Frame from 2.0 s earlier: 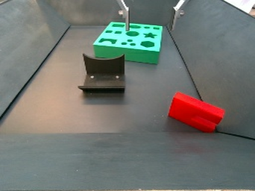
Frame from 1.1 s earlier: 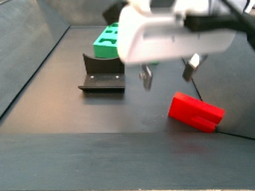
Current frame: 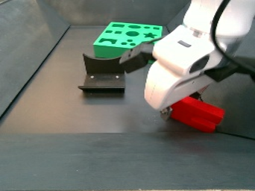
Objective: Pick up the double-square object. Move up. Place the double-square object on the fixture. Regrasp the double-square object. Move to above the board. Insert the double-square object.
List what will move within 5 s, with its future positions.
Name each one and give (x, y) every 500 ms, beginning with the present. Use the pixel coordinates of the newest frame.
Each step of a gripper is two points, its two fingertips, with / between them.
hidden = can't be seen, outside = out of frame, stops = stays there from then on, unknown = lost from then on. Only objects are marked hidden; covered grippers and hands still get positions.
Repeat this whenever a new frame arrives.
red double-square peg: (196, 112) (196, 112) (198, 110) (201, 102) (205, 95) (214, 77) (210, 56) (181, 42) (151, 38) (131, 31) (112, 24)
gripper: (166, 117)/(190, 103) (174, 114)/(184, 107) (177, 111)/(186, 105) (177, 109)/(187, 102) (183, 95)/(193, 89) (189, 78)/(200, 72) (197, 54)/(209, 49) (161, 42)/(176, 40) (136, 36)/(151, 36) (122, 33)/(136, 34) (105, 21)/(120, 22)

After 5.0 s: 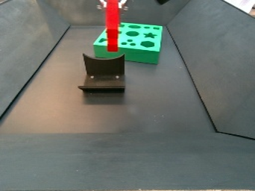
red double-square peg: (112, 24) (106, 23) (101, 27) (103, 49) (104, 62) stops
gripper: (105, 21)/(120, 22) (93, 18)/(109, 19) (95, 22)/(110, 22) (96, 49)/(110, 49) (96, 56)/(109, 55) (90, 56)/(114, 55) (83, 41)/(114, 41) (79, 18)/(114, 17) (83, 5)/(116, 3) (83, 7)/(117, 5) (83, 8)/(117, 6)

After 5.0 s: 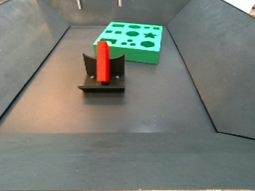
gripper: (83, 8)/(117, 6) (84, 7)/(119, 6) (84, 6)/(120, 5) (87, 5)/(123, 3) (87, 5)/(123, 3) (86, 4)/(122, 3) (85, 4)/(121, 3) (85, 4)/(121, 3) (85, 4)/(121, 3) (85, 4)/(121, 3) (89, 29)/(122, 26)

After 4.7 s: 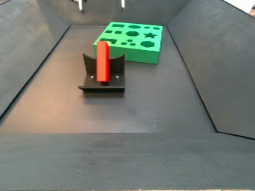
red double-square peg: (103, 62) (103, 62) (103, 62) (103, 61) (102, 53) (97, 34) (92, 15) (89, 1) hidden hidden hidden
gripper: (86, 12)/(122, 10) (90, 39)/(122, 36) (91, 56)/(121, 53) (91, 66)/(120, 64) (98, 62)/(111, 61) (91, 44)/(107, 43) (86, 22)/(103, 23) outside outside outside outside

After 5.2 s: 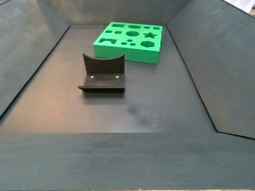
red double-square peg: hidden hidden hidden hidden hidden hidden hidden (121, 0) (120, 1) (118, 3) (116, 5)
gripper: outside outside outside outside outside outside outside outside outside (121, 1)/(118, 5) (121, 6)/(118, 10)

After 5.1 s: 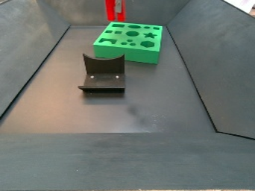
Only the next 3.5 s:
red double-square peg: (115, 6) (115, 10) (111, 14) (112, 17) (115, 18) (112, 18) (110, 19) (109, 22)
gripper: (121, 8)/(118, 12) (121, 13)/(119, 17) (116, 16)/(114, 20) (116, 21)/(115, 25) (121, 21)/(119, 25) (117, 22)/(115, 25) (115, 22)/(113, 25) (115, 25)/(113, 28)

